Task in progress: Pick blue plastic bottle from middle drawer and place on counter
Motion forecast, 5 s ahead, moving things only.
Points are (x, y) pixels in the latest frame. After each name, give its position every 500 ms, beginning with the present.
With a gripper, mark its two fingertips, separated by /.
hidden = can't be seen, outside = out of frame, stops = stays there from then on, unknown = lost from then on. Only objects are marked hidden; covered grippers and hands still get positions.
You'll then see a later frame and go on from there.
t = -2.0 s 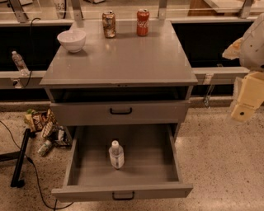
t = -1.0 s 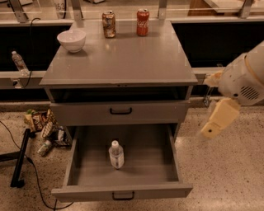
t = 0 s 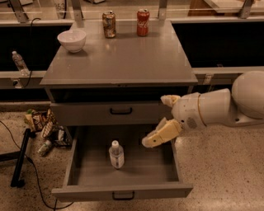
robot gripper with yellow fingers: (144, 143)/(162, 98) (144, 146)/(163, 103) (144, 154)/(164, 114) (142, 159)/(161, 121) (141, 165)/(158, 128) (139, 166)/(154, 129) (136, 167)/(150, 129) (132, 170)/(143, 132) (128, 174)/(137, 137) (124, 175)/(130, 139) (119, 175)/(124, 139)

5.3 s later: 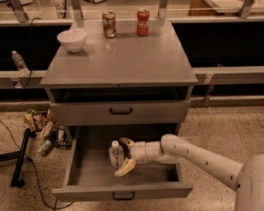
clear plastic bottle with blue label: (117, 155) (115, 156) (109, 156) (115, 149) (124, 139) (128, 136) (134, 126) (135, 105) (133, 87) (130, 70) (126, 54)
robot gripper with yellow fingers: (115, 174)/(120, 139) (109, 168)/(114, 143) (105, 161)/(106, 145) (111, 152)/(112, 137) (121, 140)/(123, 126) (126, 137)/(127, 123) (132, 128)/(133, 111) (132, 108)/(133, 89) (129, 90)/(131, 70) (124, 72)/(127, 53) (120, 54)/(124, 35)

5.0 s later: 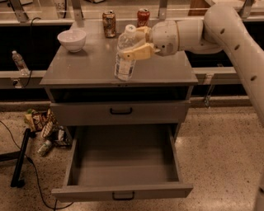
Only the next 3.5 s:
clear plastic bottle with blue label: (126, 54) (117, 45) (113, 41) (116, 45) (116, 47) (117, 46) (116, 46) (115, 45)
robot gripper with yellow fingers: (120, 54)/(124, 35) (111, 45)/(114, 27) (106, 40)/(109, 23) (108, 43)/(111, 27) (110, 48)/(113, 28) (118, 51)/(118, 26) (132, 47)/(135, 19) (144, 42)/(151, 12)

